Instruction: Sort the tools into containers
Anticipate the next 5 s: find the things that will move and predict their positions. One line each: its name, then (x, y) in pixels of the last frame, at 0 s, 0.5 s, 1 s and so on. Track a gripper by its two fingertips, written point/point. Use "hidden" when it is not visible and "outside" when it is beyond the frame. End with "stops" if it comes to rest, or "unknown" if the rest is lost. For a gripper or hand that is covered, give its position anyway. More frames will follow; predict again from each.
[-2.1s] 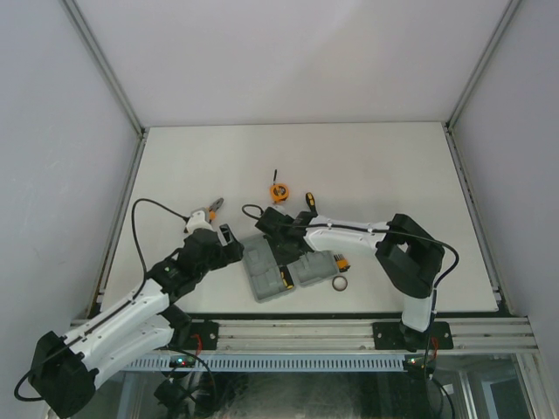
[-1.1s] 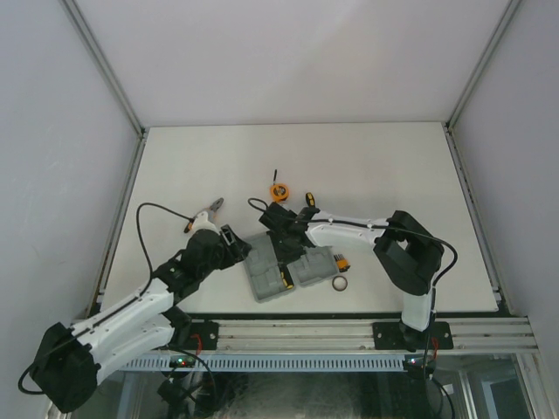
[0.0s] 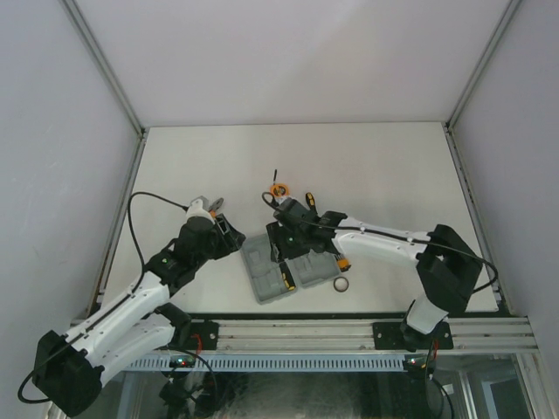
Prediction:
black and yellow screwdriver: (314, 210) (314, 210) (314, 210) (314, 210) (318, 205) (326, 197) (334, 188) (322, 191) (301, 213) (282, 242) (274, 257)
left gripper: (239, 248)/(245, 237) (236, 253)/(242, 244) (236, 256)/(240, 246) (236, 257)/(240, 247) stops
right gripper: (273, 261)/(283, 259) (304, 220)/(314, 219) (305, 205)/(316, 203) (304, 202)/(315, 199) (310, 199)/(320, 196) (320, 192)/(329, 190) (330, 185)/(338, 184) (318, 188)/(326, 187) (297, 209)/(304, 207) (276, 235)/(283, 233) (268, 248)/(276, 246)

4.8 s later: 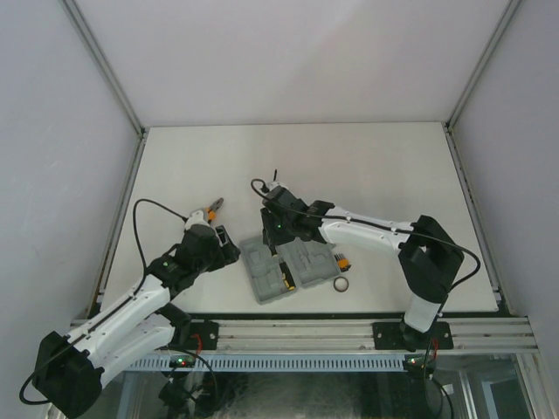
left gripper: (237, 260)/(240, 251) (238, 260)/(242, 251) (239, 259)/(243, 251) (246, 257)/(252, 249) (260, 255)/(270, 248) (266, 254)/(277, 247) (265, 254)/(275, 248) (265, 253)/(274, 248) (264, 251)/(273, 247) stops
right gripper: (268, 246)/(276, 244) (267, 251)/(275, 250) (266, 251)/(275, 249) (276, 254)/(285, 256) (286, 262)/(292, 267) (289, 265)/(296, 271) stops

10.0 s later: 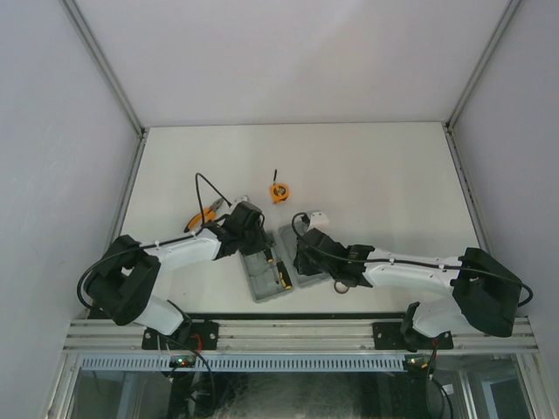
left gripper: (262, 250)/(273, 245) (263, 249)/(271, 245) (263, 248)/(271, 244) (263, 247)/(274, 242) (261, 244)/(273, 239) (253, 240)/(262, 234) (248, 237)/(255, 231) stops
right gripper: (293, 265)/(300, 274) (293, 265)/(300, 274) (294, 266)/(300, 275) (293, 263)/(300, 272) (293, 263)/(300, 272) (288, 264)/(294, 273) (285, 266)/(291, 274) (286, 268)/(292, 276) (286, 269)/(292, 277) (278, 266)/(285, 273) (271, 264)/(278, 270)

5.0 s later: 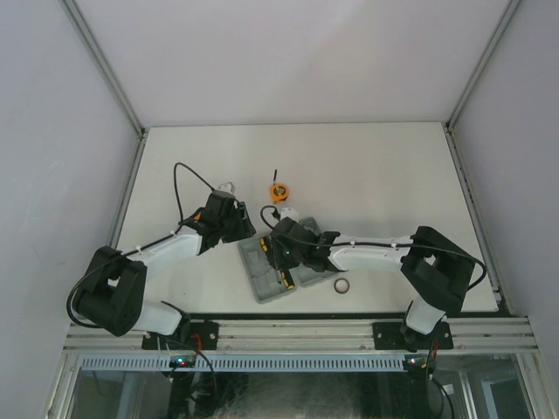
left gripper: (249, 238)/(256, 232) (249, 238)/(256, 232) (249, 238)/(256, 233) (250, 237)/(257, 232) (248, 239)/(255, 233) (245, 242)/(252, 235) (241, 240)/(247, 233) (248, 246)/(255, 238) (256, 248)/(263, 242) stops
right gripper: (271, 264)/(278, 270) (269, 265)/(276, 271) (267, 261)/(275, 267) (268, 257)/(276, 263) (268, 256)/(276, 262) (268, 255)/(276, 261) (272, 251)/(280, 259) (278, 254)/(285, 262) stops

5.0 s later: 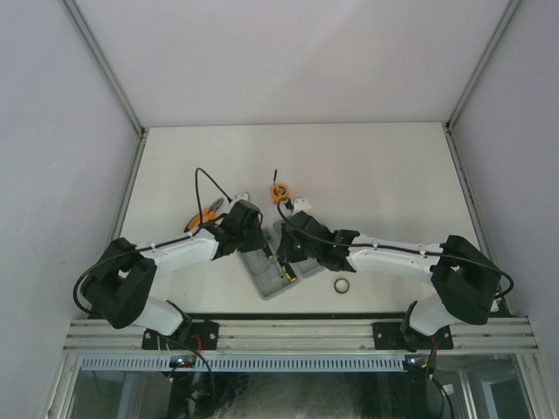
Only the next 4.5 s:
left gripper: (258, 250)/(266, 245) (259, 250)/(266, 244) (258, 248)/(266, 243) (257, 239)/(266, 233) (247, 236)/(253, 228) (235, 253)/(240, 246) (235, 256)/(240, 250) (238, 256)/(243, 250) stops
right gripper: (279, 255)/(286, 263) (279, 263)/(286, 270) (272, 258)/(279, 264) (272, 255)/(279, 261) (270, 254)/(278, 259) (266, 253)/(274, 254) (265, 252)/(273, 252) stops

